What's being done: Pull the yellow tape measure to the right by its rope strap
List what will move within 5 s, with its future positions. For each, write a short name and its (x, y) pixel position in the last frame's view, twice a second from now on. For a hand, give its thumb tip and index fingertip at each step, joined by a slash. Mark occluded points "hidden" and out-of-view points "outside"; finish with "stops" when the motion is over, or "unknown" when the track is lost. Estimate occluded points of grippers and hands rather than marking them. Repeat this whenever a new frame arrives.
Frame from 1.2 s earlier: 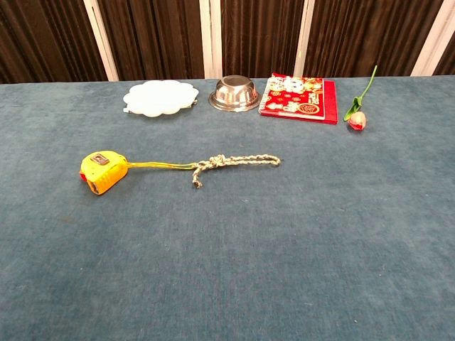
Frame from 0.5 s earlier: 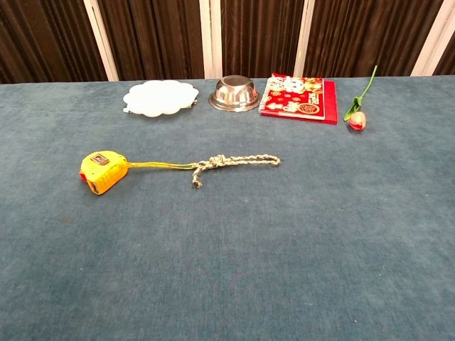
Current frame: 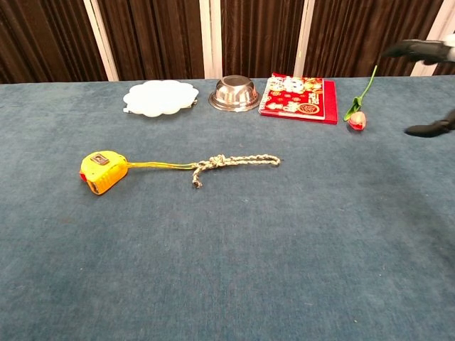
yellow tape measure: (105, 171) (105, 171) (105, 171) (105, 171) (105, 171) (105, 171) (105, 171) (115, 171) (166, 168) (240, 164) (316, 158)
knotted beige rope strap: (232, 163) (232, 163) (232, 163) (232, 163) (232, 164) (232, 164) (232, 164) (244, 153) (292, 133) (362, 113) (421, 104)
five-fingered robot hand: (406, 131)/(382, 55) (312, 144)/(303, 119) (278, 167)/(274, 148) (268, 166)/(267, 154) (264, 167)/(265, 159) (265, 167)/(266, 161) (266, 166)/(267, 160) (280, 151)/(282, 145) (332, 123)/(334, 117) (389, 99)/(392, 94) outside

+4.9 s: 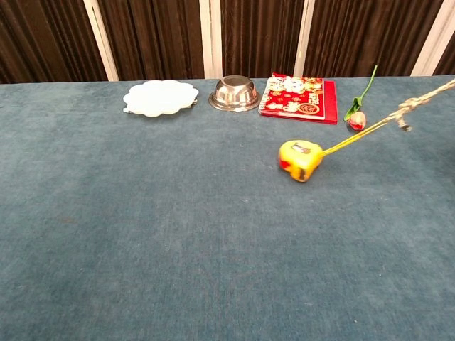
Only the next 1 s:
yellow tape measure: (301, 159) (377, 156) (393, 155)

